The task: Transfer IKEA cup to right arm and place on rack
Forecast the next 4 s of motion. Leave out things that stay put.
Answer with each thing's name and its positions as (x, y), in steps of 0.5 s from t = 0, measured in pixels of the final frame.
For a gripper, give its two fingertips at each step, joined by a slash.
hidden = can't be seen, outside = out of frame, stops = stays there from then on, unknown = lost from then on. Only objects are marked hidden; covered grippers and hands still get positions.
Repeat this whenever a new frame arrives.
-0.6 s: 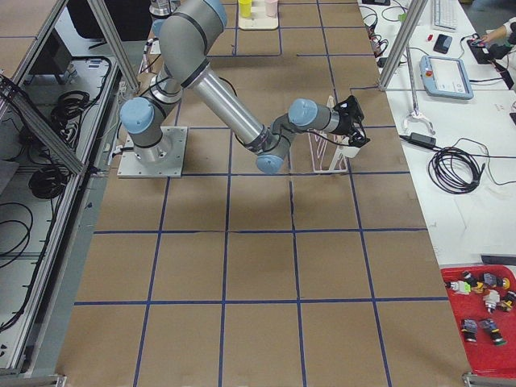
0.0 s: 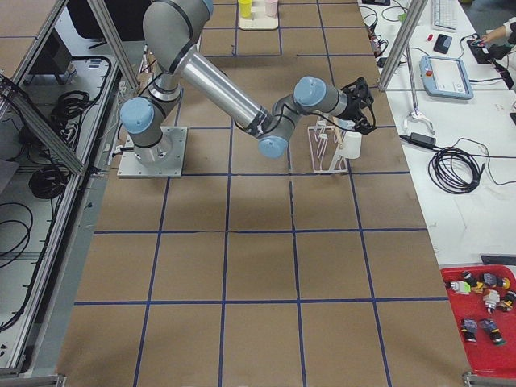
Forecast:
robot's right gripper: (367, 110)/(375, 131) (349, 93)/(354, 115) (309, 71)/(314, 91) (277, 53)/(279, 71) (260, 50)/(260, 67) stops

